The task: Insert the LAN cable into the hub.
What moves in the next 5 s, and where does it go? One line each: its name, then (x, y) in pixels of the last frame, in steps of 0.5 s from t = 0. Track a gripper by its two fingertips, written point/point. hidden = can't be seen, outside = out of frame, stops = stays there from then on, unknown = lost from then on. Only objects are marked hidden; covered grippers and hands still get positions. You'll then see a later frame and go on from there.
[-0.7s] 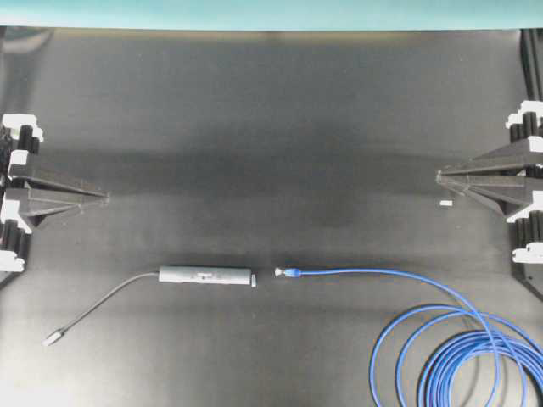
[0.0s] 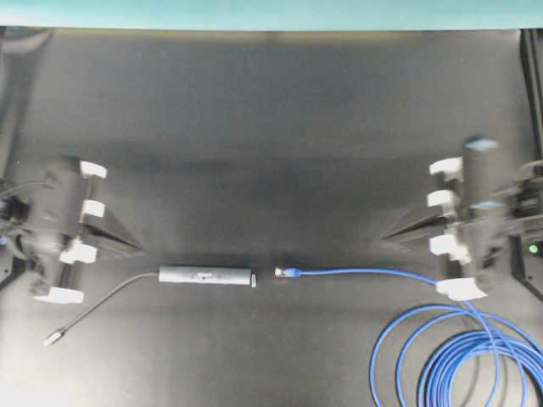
silver USB hub: (204, 275) (204, 275) (204, 275) (204, 275) (205, 282) (193, 277) (190, 271) (190, 267) (190, 267) (195, 267) (205, 266)
robot's left gripper: (157, 245)/(156, 251) (188, 249)/(180, 291) (195, 253)/(190, 299) (203, 252)/(201, 295) (210, 276)/(207, 295) (208, 264)/(207, 283) (205, 254)/(204, 275) (206, 254)/(205, 275) (206, 254)/(205, 275) (209, 253)/(207, 275) (223, 254)/(220, 276)
robot's right gripper: (378, 241)/(378, 233) (345, 251)/(345, 243) (341, 253)/(341, 246) (342, 258)/(342, 251) (340, 266)/(340, 259) (340, 274)/(340, 255) (321, 287)/(321, 242) (290, 286)/(291, 243) (289, 288)/(290, 250) (286, 287)/(286, 273) (266, 282)/(267, 268)

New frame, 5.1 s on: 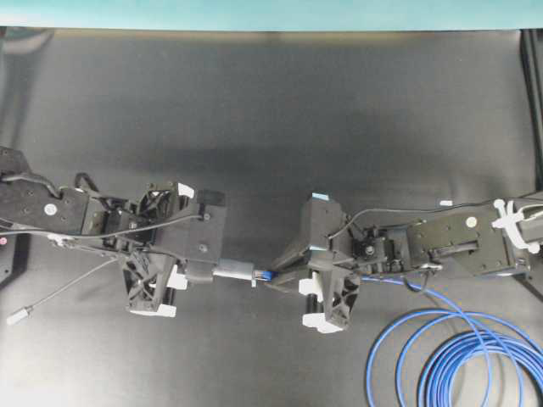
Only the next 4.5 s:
silver USB hub: (206, 265) (208, 268) (210, 270) (213, 268) (216, 265) (218, 261) (221, 261) (220, 263) stops
robot's left gripper: (224, 253)/(220, 275) (225, 253)/(221, 275) (229, 260)/(226, 282) (235, 261)/(230, 283) (246, 257)/(242, 279) (246, 253)/(242, 275) (248, 253)/(244, 276) (245, 253)/(242, 275) (249, 256)/(245, 278) (243, 257)/(239, 278)
robot's right gripper: (263, 283)/(264, 268) (264, 290)/(264, 275) (263, 284)/(264, 270) (264, 279)/(265, 265) (265, 275)/(266, 261) (264, 270)/(266, 256) (263, 269)/(264, 255) (259, 263)/(260, 248) (266, 274)/(267, 259) (289, 298)/(291, 243)

